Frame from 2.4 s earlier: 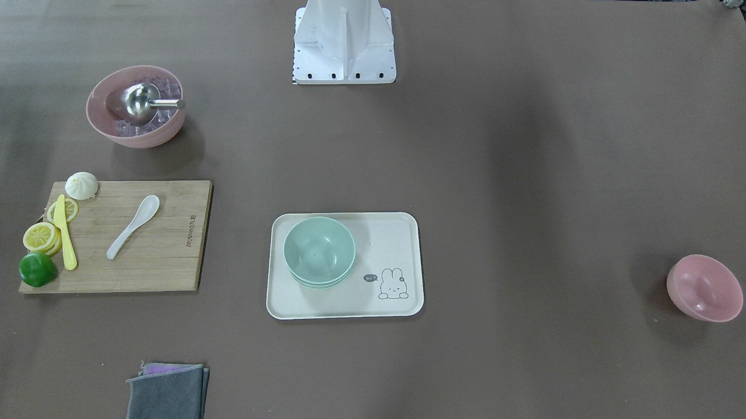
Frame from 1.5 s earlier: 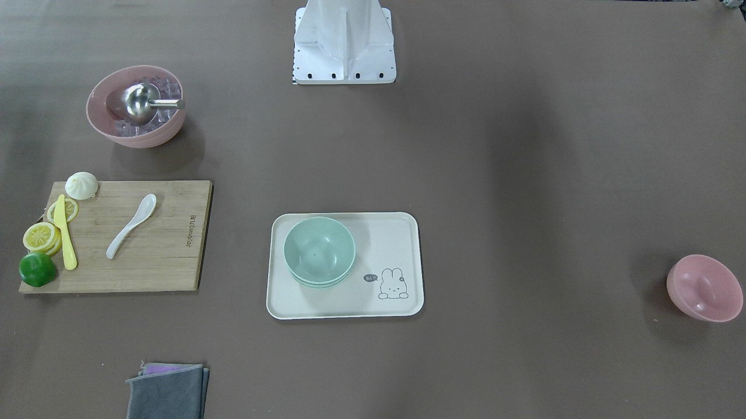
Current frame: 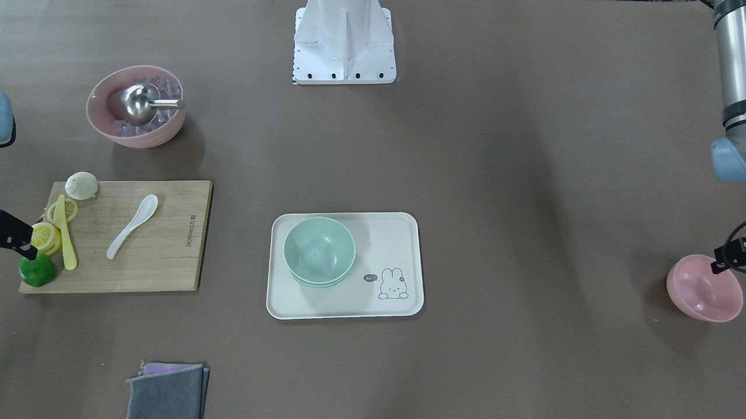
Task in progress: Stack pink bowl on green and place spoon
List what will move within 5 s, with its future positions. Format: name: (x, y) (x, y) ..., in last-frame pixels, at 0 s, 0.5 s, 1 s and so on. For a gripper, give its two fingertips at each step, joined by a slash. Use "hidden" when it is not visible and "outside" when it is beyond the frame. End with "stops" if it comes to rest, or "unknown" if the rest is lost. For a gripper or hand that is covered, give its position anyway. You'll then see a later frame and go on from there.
small pink bowl: (704, 289) (703, 285) (701, 282) (700, 279) (662, 283) (605, 284) (490, 269) (375, 253) (332, 247) (323, 247) (323, 247)
robot's left gripper: outside/(715, 269) outside/(720, 277) outside/(724, 278) (733, 280)/(728, 279) (721, 291)/(719, 291) (630, 272)/(628, 273) (466, 240)/(464, 241) (387, 237)/(385, 238) (363, 228)/(361, 229) (358, 232)/(357, 232) (357, 232)/(356, 232)

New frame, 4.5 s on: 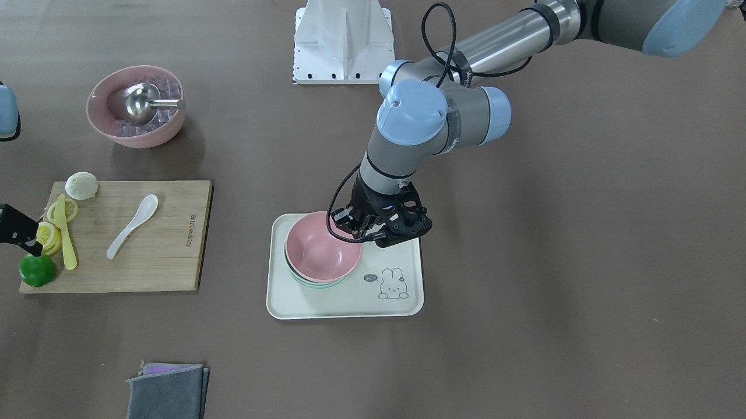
robot's left gripper: (358, 232)/(356, 232) (357, 232)/(356, 232) (358, 232)/(356, 233) (358, 232)/(356, 233) (374, 229)/(346, 235) (478, 225)/(434, 229) (681, 223)/(629, 219) outside/(740, 201) stops
robot's right gripper: (37, 252)/outside (37, 253)/outside (37, 253)/outside (38, 253)/outside (39, 253)/outside (36, 249)/outside (53, 243)/(4, 247) (110, 236)/(68, 230) (136, 236)/(102, 226) (137, 234)/(118, 228) (134, 233)/(123, 230)

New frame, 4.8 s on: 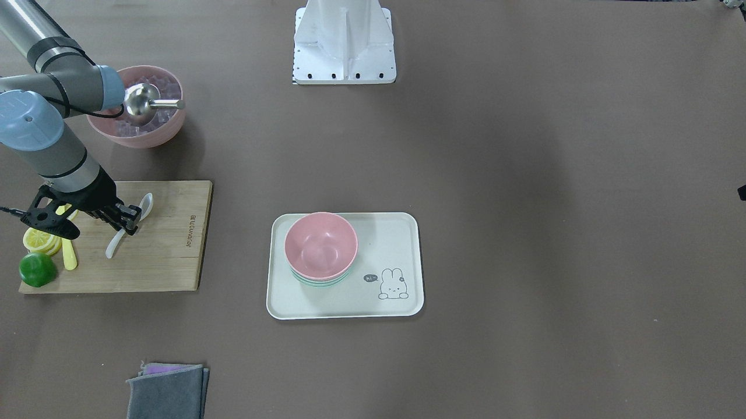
white spoon: (131, 225) (155, 227) (179, 230) (205, 233) (242, 241) (279, 249) (313, 256) (315, 260) stops
robot's left gripper: outside/(743, 197) outside/(743, 197) outside/(743, 196) outside/(742, 196) outside/(742, 191) outside/(741, 187) outside/(740, 187) outside/(740, 186) outside/(740, 187) outside outside
robot's right gripper: (134, 233)/(122, 229) (134, 233)/(126, 231) (149, 239)/(146, 238) (208, 242)/(205, 241) (276, 256)/(272, 255) (311, 262)/(308, 260) (316, 258)/(313, 257) (319, 261)/(309, 257) (325, 270)/(290, 257) (256, 298)/(207, 281) (131, 309)/(76, 298)

